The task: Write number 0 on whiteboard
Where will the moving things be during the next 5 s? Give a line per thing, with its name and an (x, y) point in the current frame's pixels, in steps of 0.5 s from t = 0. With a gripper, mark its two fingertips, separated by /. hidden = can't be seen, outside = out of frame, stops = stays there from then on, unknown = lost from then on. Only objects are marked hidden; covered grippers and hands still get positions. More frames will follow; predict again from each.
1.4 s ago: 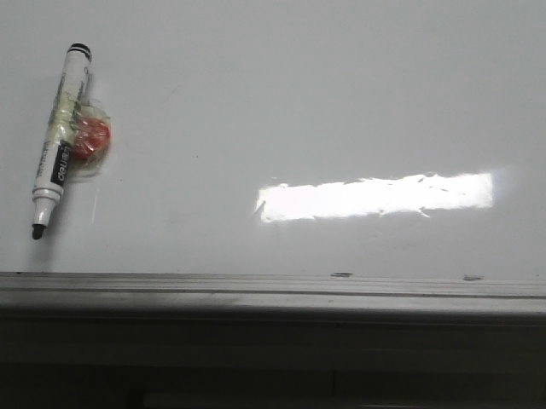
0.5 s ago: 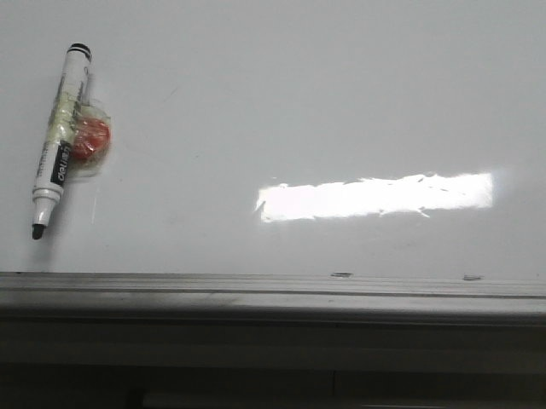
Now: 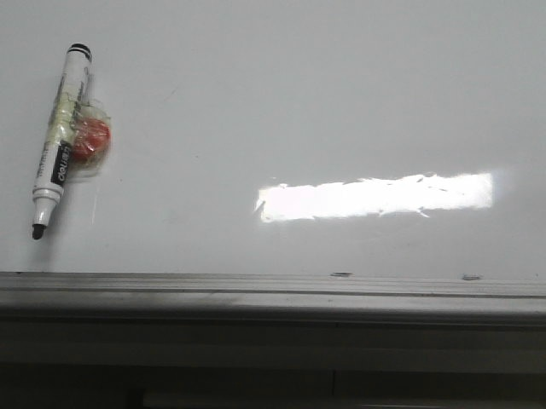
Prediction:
white marker with taped red magnet: (61, 141) (61, 141) (61, 141) (61, 141) (66, 141) (80, 127) (62, 78) (60, 85) (81, 66) (88, 61) (87, 64)
left gripper: outside outside outside (39, 100)/(8, 123) (92, 185)/(44, 189) (83, 197)/(51, 182) (44, 181)/(19, 130) (37, 185)/(13, 136) (62, 166)/(34, 115) (70, 160)/(40, 109) (68, 160)/(38, 110)
right gripper: outside outside outside outside outside outside outside (141, 34)/(132, 22) (98, 53)/(108, 49) (81, 74)/(97, 67) (84, 81)/(97, 72)

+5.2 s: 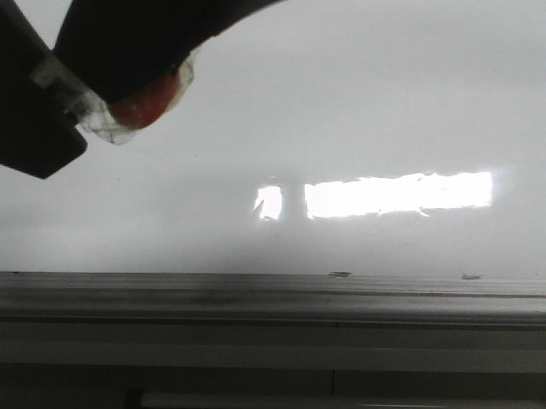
white marker with taped red magnet: (86, 65) (202, 47) (317, 30) (406, 23) (386, 55) (380, 105) (432, 137) (494, 88) (438, 37) (384, 47) (363, 64)
right gripper: (85, 80)/(98, 72) (201, 59)/(212, 53) (317, 38)/(327, 34) (404, 28)/(413, 25) (379, 60)/(391, 58) (375, 112)/(386, 108) (428, 144)/(438, 137) (490, 95)/(501, 89) (437, 42)/(447, 38) (382, 52)/(394, 49) (359, 74)/(371, 67)

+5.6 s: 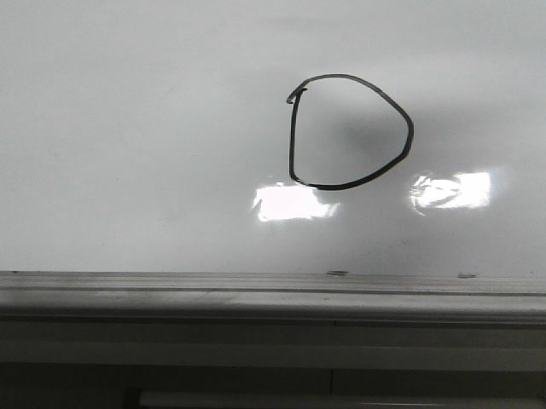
white marker with taped red magnet: hidden (189, 2) hidden hidden hidden hidden (73, 3) (110, 49) (141, 83) (150, 88) (159, 99)
left gripper: outside outside outside outside outside (67, 41)/(34, 26) (96, 35)/(62, 35) (139, 92)/(105, 98) (160, 136)/(126, 140) (169, 141)/(135, 145) (188, 133)/(126, 143)

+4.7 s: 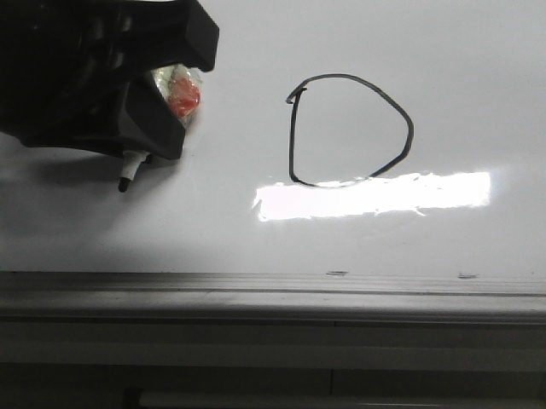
white marker with taped red magnet: (159, 90) (159, 105) (159, 113) stops
left gripper: (177, 145)/(145, 149) (195, 125)/(114, 140) outside outside outside outside outside outside outside outside outside

